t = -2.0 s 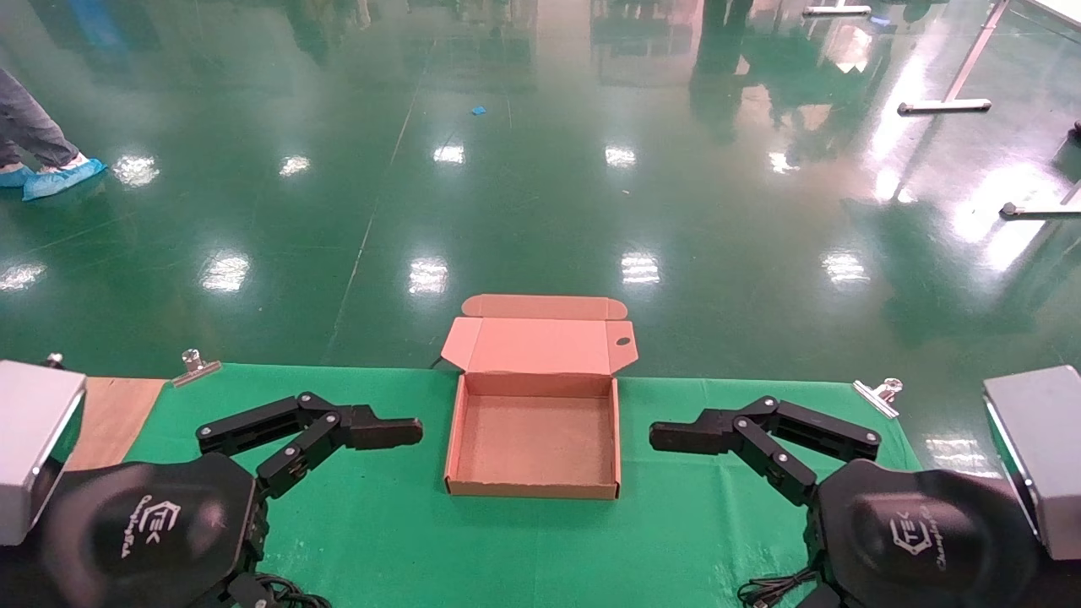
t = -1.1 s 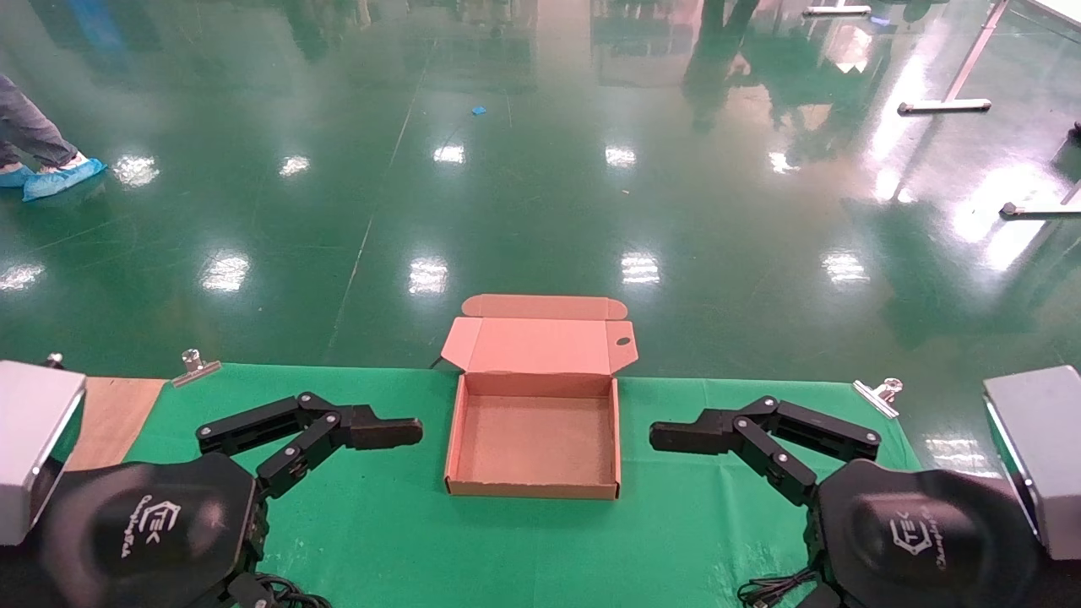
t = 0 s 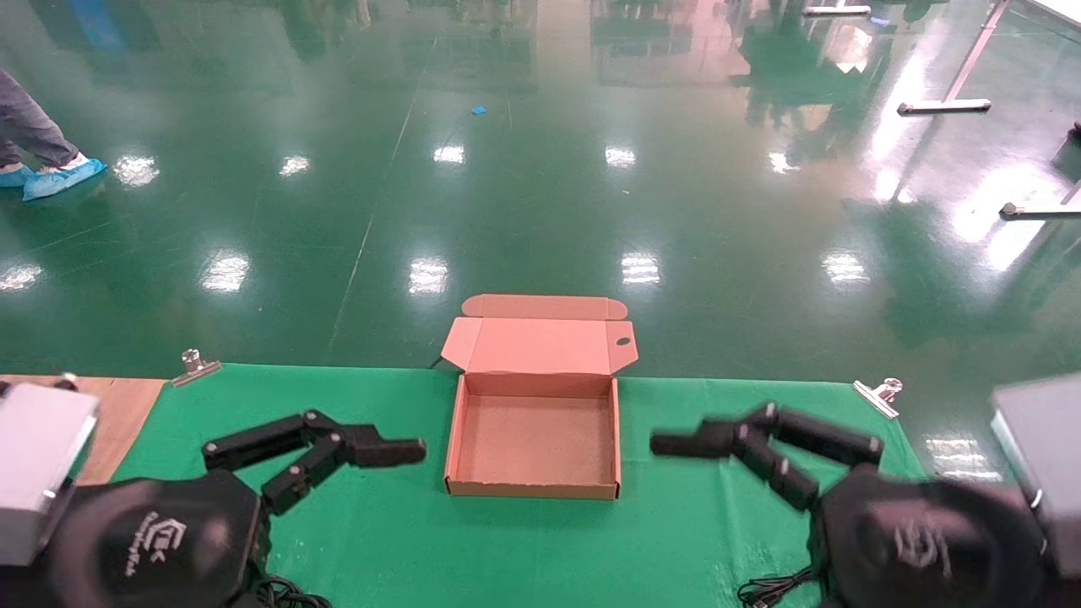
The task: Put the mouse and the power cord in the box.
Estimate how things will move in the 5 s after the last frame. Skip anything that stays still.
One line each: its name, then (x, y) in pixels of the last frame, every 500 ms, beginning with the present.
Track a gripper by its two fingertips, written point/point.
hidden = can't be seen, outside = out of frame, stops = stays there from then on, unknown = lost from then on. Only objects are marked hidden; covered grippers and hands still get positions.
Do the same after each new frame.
black wired mouse: (784, 598) (784, 598) (784, 598) (784, 598) (784, 598) (784, 598) (784, 598) (784, 598) (785, 599) (788, 584) (794, 546)
black bundled power cord: (290, 600) (290, 600) (290, 600) (290, 600) (290, 600) (290, 600) (290, 600) (290, 600) (292, 599) (291, 578) (285, 536)
robot's left gripper: outside/(409, 489) outside/(382, 592) outside/(316, 575) outside/(305, 566) outside/(312, 565) outside/(310, 563) outside/(298, 560) outside/(297, 566) outside/(300, 583) outside/(294, 601) (289, 573)/(293, 565)
robot's right gripper: outside/(657, 518) outside outside/(804, 567) outside/(781, 546) outside/(781, 555) outside/(783, 554) outside/(779, 561) outside/(781, 570) outside/(785, 588) outside (784, 572)/(781, 566)

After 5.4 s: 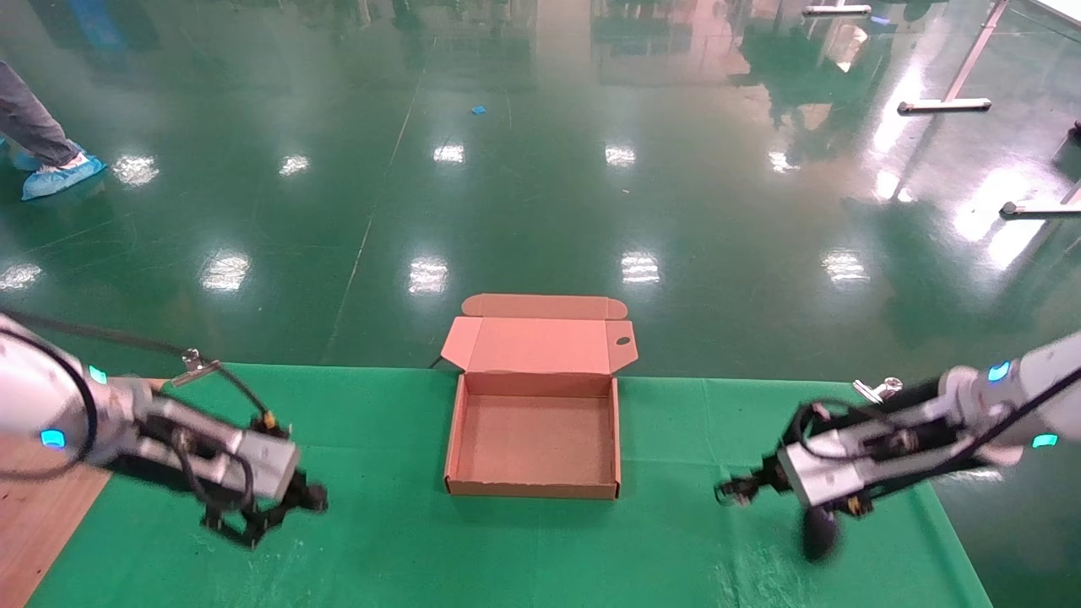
black wired mouse: (799, 519) (729, 450) (658, 381) (653, 363) (692, 379) (731, 395) (734, 402) (724, 402) (728, 417) (719, 419) (636, 420)
black bundled power cord: (280, 505) (349, 437) (418, 368) (467, 360) (503, 392) (538, 425) (552, 439) (556, 440) (570, 444) (578, 444) (579, 444)
robot's left gripper: (300, 496)/(303, 490) (365, 371)/(368, 365) (437, 329)/(439, 324) (491, 310)/(493, 305) (541, 355)/(541, 350) (565, 416)/(565, 411) (569, 425)/(568, 416) (568, 435)/(568, 407) (572, 447)/(572, 396) (535, 444)/(551, 388) (483, 412)/(502, 356)
robot's right gripper: (759, 493)/(756, 487) (647, 362)/(645, 356) (590, 316)/(588, 310) (639, 320)/(637, 315) (693, 346)/(691, 340) (720, 362)/(719, 357) (723, 371)/(722, 366) (719, 380)/(718, 374) (713, 389)/(711, 384) (694, 383)/(693, 377) (604, 349)/(602, 344)

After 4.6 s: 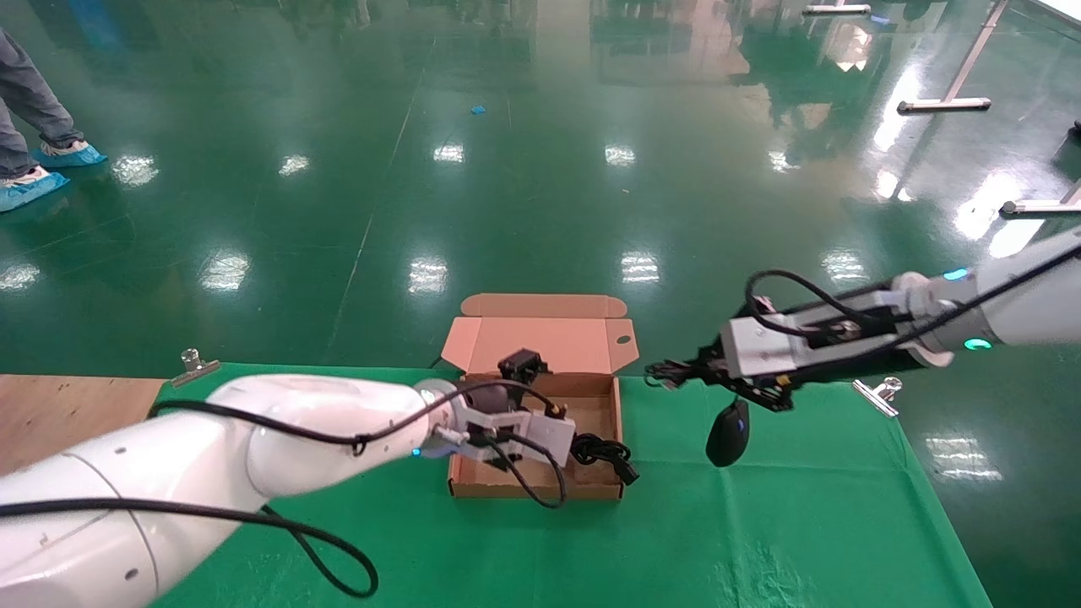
black wired mouse: (716, 419) (616, 420) (515, 421) (512, 444) stops
robot's left gripper: (526, 436)/(545, 381) (464, 410)/(482, 353) (345, 434)/(354, 370) (294, 454)/(298, 387) (293, 455)/(296, 388) (298, 456)/(300, 389) (339, 480)/(334, 409) (395, 505)/(382, 426) (434, 528)/(419, 433) (419, 580)/(415, 444) outside/(395, 456)
robot's right gripper: (683, 376)/(682, 371) (582, 348)/(581, 343) (497, 387)/(496, 382) (499, 413)/(498, 408) (514, 416)/(512, 408) (513, 427)/(509, 402) (507, 483)/(510, 427) (507, 514)/(525, 437) (543, 528)/(566, 436) (633, 604)/(640, 463) outside/(677, 497)

